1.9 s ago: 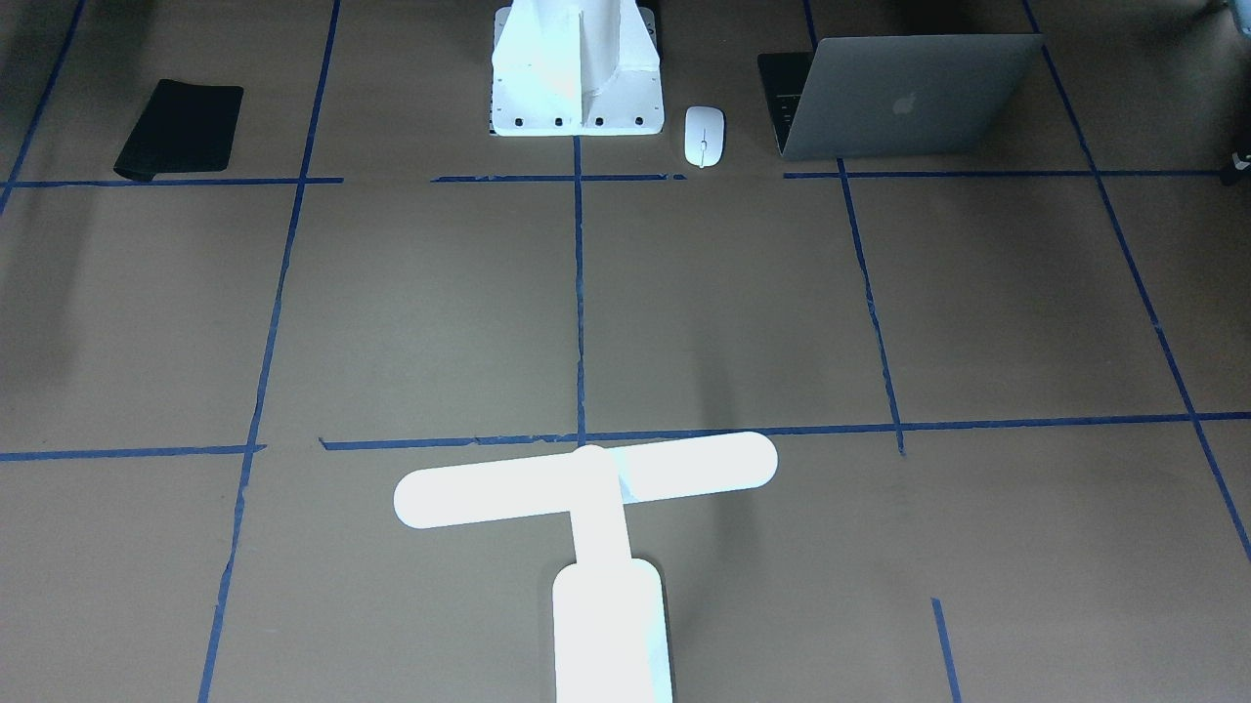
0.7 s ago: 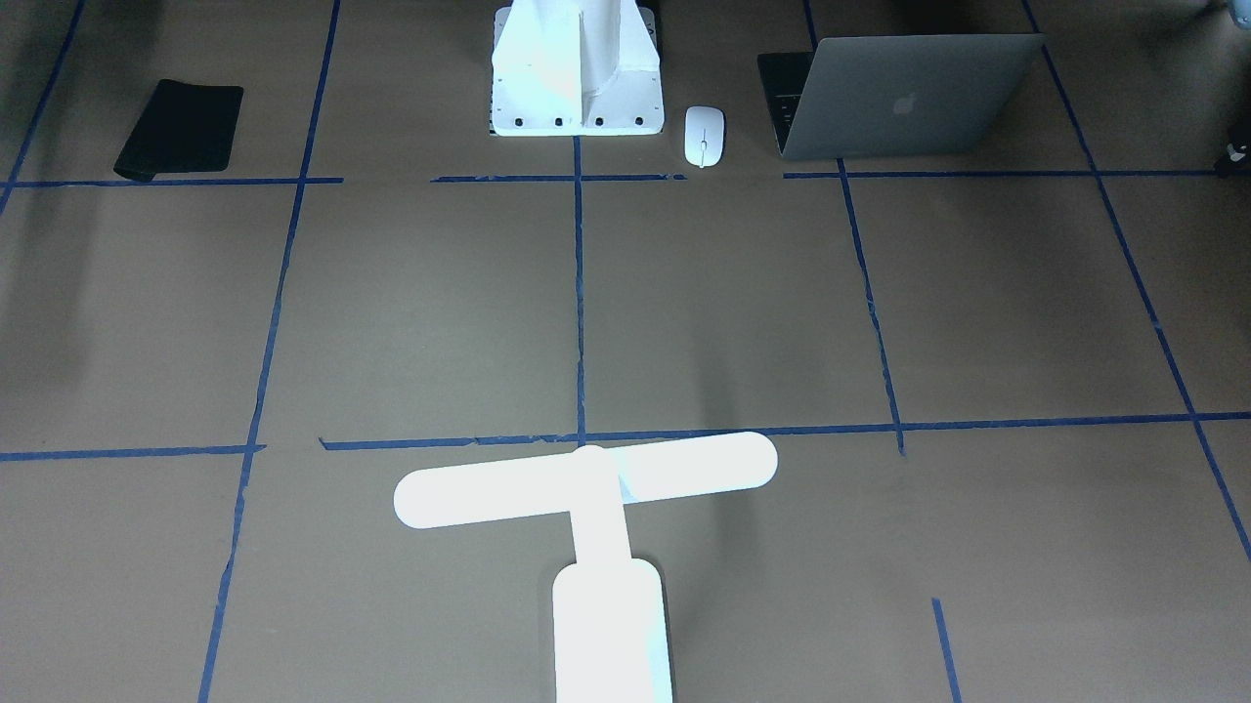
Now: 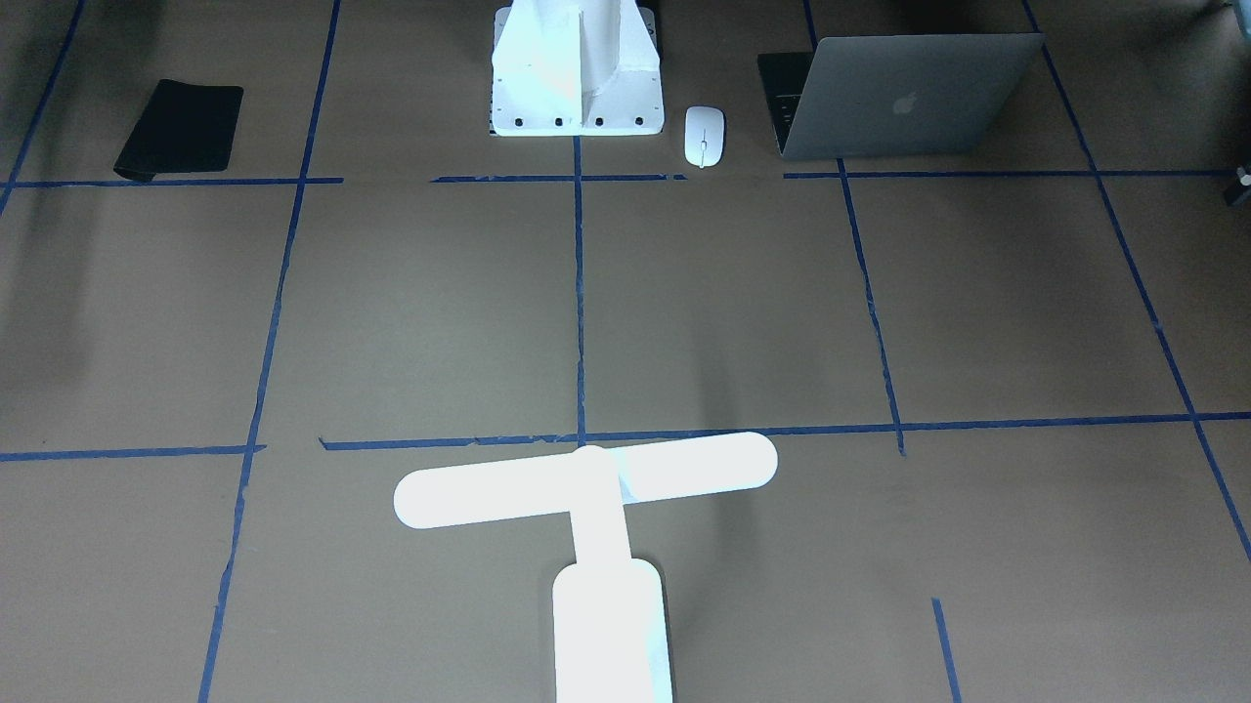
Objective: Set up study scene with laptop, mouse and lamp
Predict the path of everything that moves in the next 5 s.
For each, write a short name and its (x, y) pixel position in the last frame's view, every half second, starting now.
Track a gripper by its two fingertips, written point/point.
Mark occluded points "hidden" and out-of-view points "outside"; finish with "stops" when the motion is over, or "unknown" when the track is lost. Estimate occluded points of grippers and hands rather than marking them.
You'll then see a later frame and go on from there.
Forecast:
grey laptop: (893, 96) (893, 96) (893, 96) (893, 96) (893, 96) (893, 96) (893, 96) (893, 97) (893, 102) (898, 138) (907, 196)
robot's left gripper: outside/(1228, 201) (1209, 246)/(1132, 202) (1066, 213)/(1012, 155) (969, 106)/(940, 42) (948, 68)/(932, 3) (936, 77)/(923, 15) (934, 91)/(921, 29) (933, 97)/(921, 39) (919, 85)/(917, 77) (977, 129)/(976, 126) (977, 167)/(976, 164)

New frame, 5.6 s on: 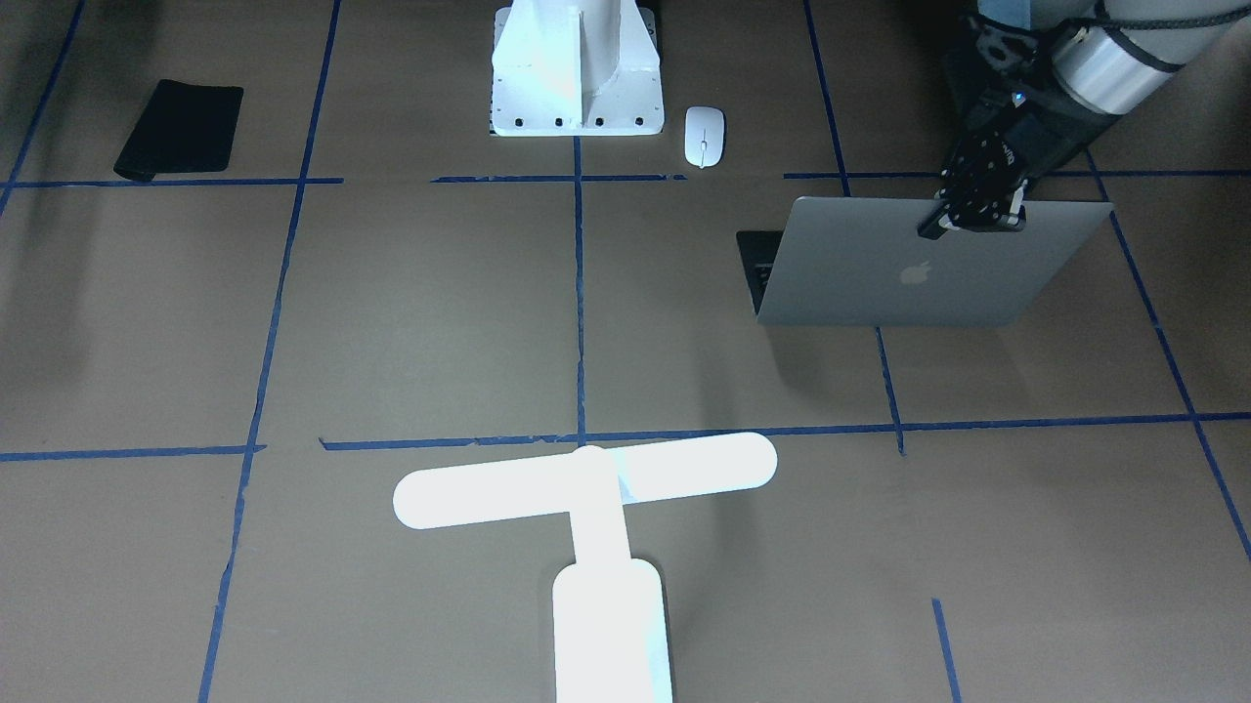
grey laptop: (917, 262) (854, 311) (792, 361) (729, 411) stops
robot's left gripper: (925, 234)/(924, 230) (875, 329)/(874, 325) (800, 416)/(799, 411) (735, 436)/(734, 431) (733, 443)/(729, 428) (779, 473)/(756, 401) (910, 449)/(867, 363) (1022, 368)/(959, 298) (1120, 311)/(1045, 278) (1146, 275)/(1073, 250) (1150, 270)/(1076, 244)
robot's right gripper: outside outside outside outside outside outside outside outside outside outside (41, 153)/outside

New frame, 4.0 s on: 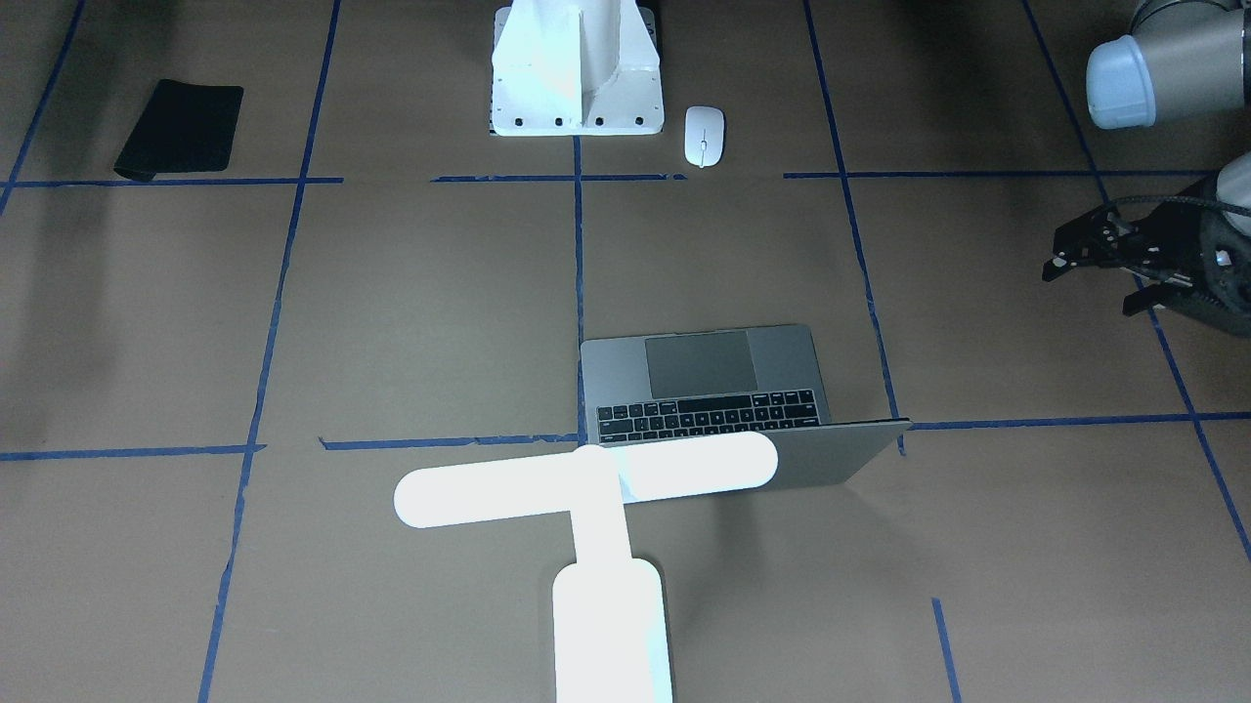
black mouse pad: (182, 129) (182, 129) (182, 129) (182, 129) (182, 129) (182, 129) (182, 129) (185, 129) (187, 129) (214, 162) (260, 220)
robot's left gripper: (1122, 306)/(1048, 275) (1147, 275)/(1074, 250) (1150, 269)/(1076, 243) stops
robot's right gripper: outside outside (48, 150)/outside (123, 134)/(66, 136) (126, 127)/(69, 131) (144, 128)/(89, 132) (158, 131)/(108, 135) (161, 137)/(132, 139) (149, 142)/(148, 142) (167, 147)/(167, 147) (203, 193)/(203, 193)

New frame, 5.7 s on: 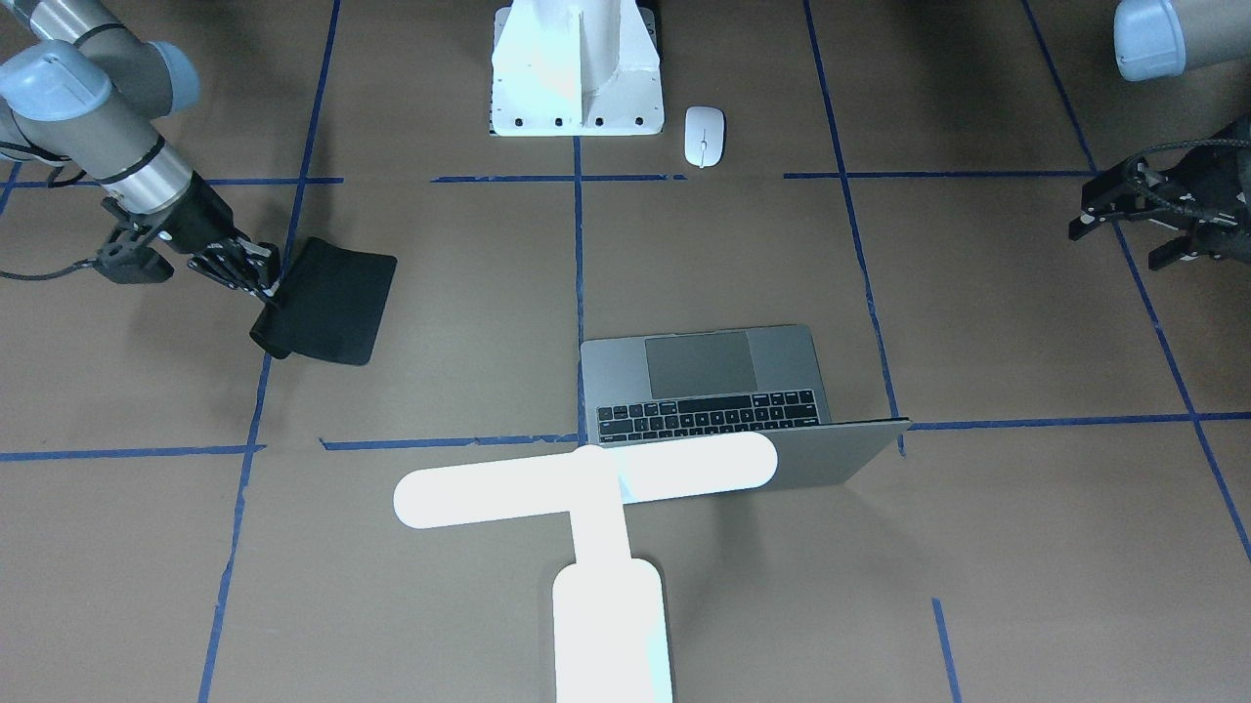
black mouse pad: (326, 303) (381, 341) (436, 379) (491, 417) stops
robot's left gripper: (1148, 260)/(1074, 233) (1148, 261)/(1074, 233) (1147, 261)/(1073, 233) (1145, 262)/(1071, 234) (1136, 256)/(1060, 225) (1052, 226)/(976, 201) (931, 190)/(858, 174) (809, 148)/(744, 136) (763, 113)/(703, 105) (753, 112)/(696, 106) (736, 113)/(680, 109)
robot's right gripper: (287, 304)/(286, 304) (380, 395)/(379, 395) (440, 437)/(439, 437) (453, 434)/(447, 434) (396, 436)/(328, 433) (219, 407)/(127, 418) outside outside outside stops

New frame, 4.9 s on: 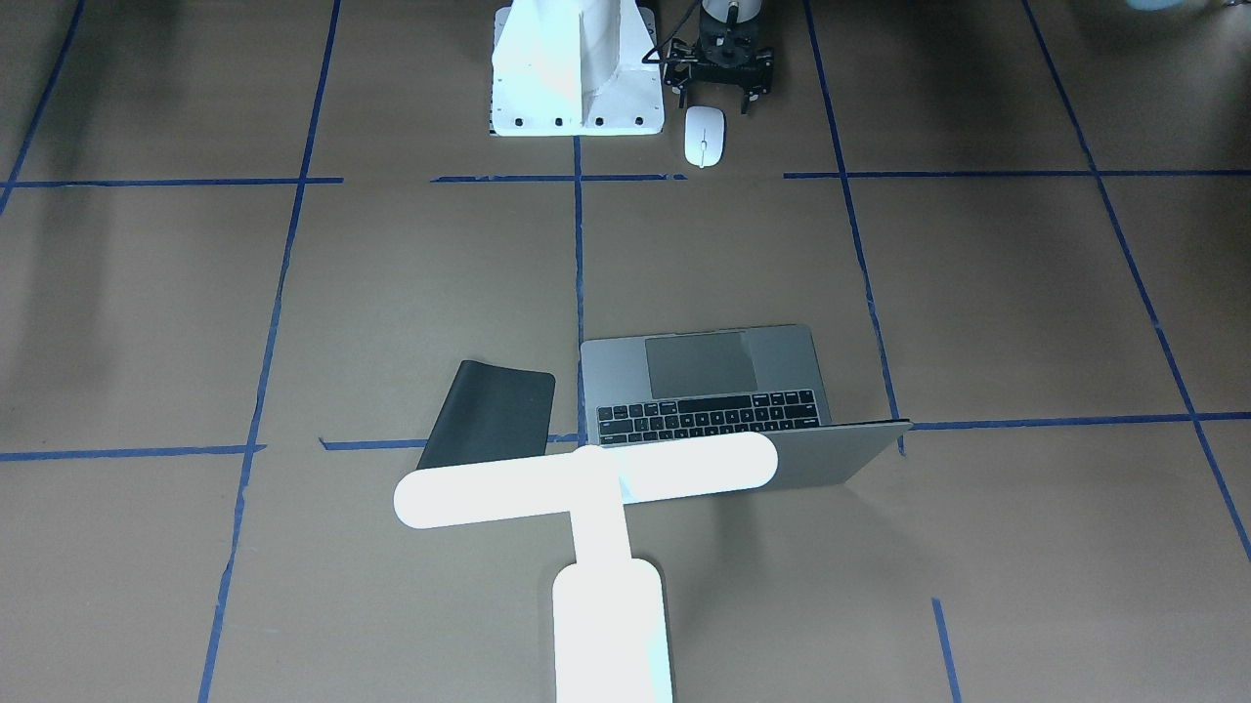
white computer mouse: (704, 135) (704, 135) (704, 135) (704, 135) (700, 136) (690, 139) (679, 142) (619, 170) (537, 239) (469, 326) (461, 403)
robot's left gripper: (740, 113)/(684, 108) (733, 118)/(677, 114) (735, 123)/(679, 120) (732, 132)/(677, 128) (720, 139)/(683, 137) (719, 136)/(681, 132) (699, 146)/(658, 140) (644, 168)/(600, 160) (561, 234)/(514, 226) (488, 327)/(438, 323) (474, 404)/(424, 403)

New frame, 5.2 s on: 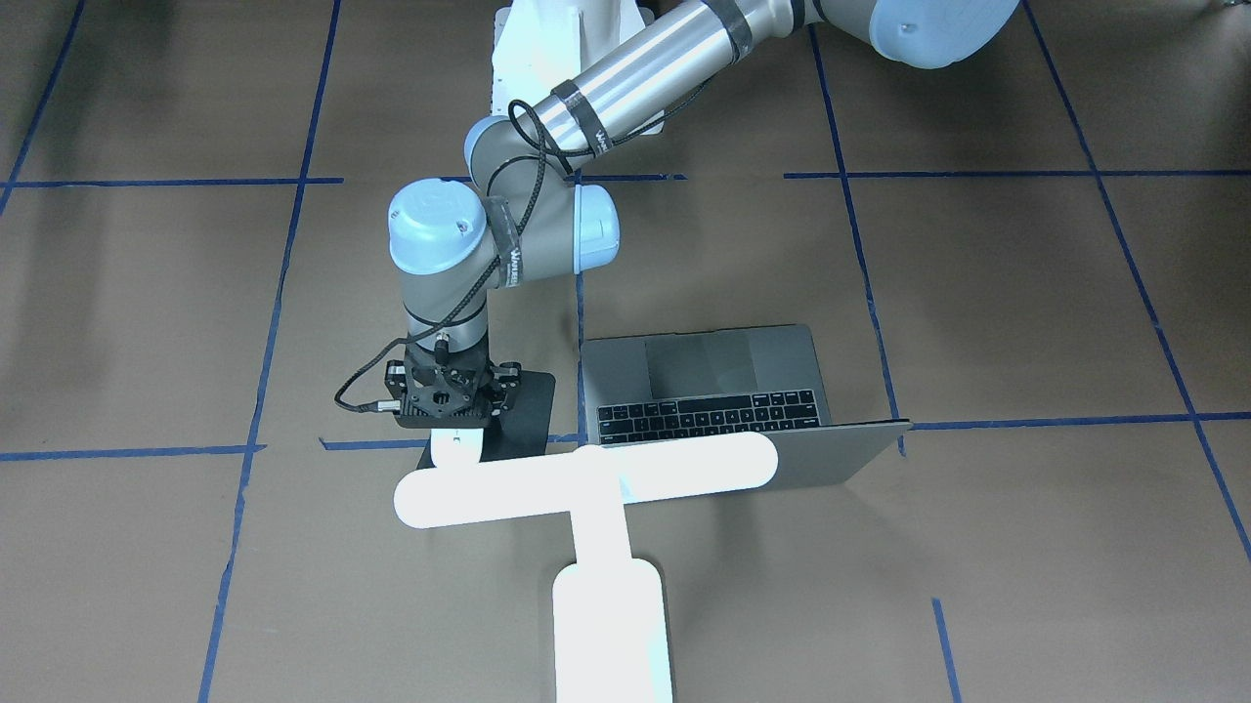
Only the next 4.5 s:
robot's left gripper: (485, 421)/(437, 420) (495, 428)/(443, 428) (497, 421)/(423, 420) (492, 417)/(415, 414) (547, 405)/(471, 400) (668, 350)/(594, 336) (816, 313)/(743, 292) (1036, 312)/(957, 280) outside/(1236, 275) outside

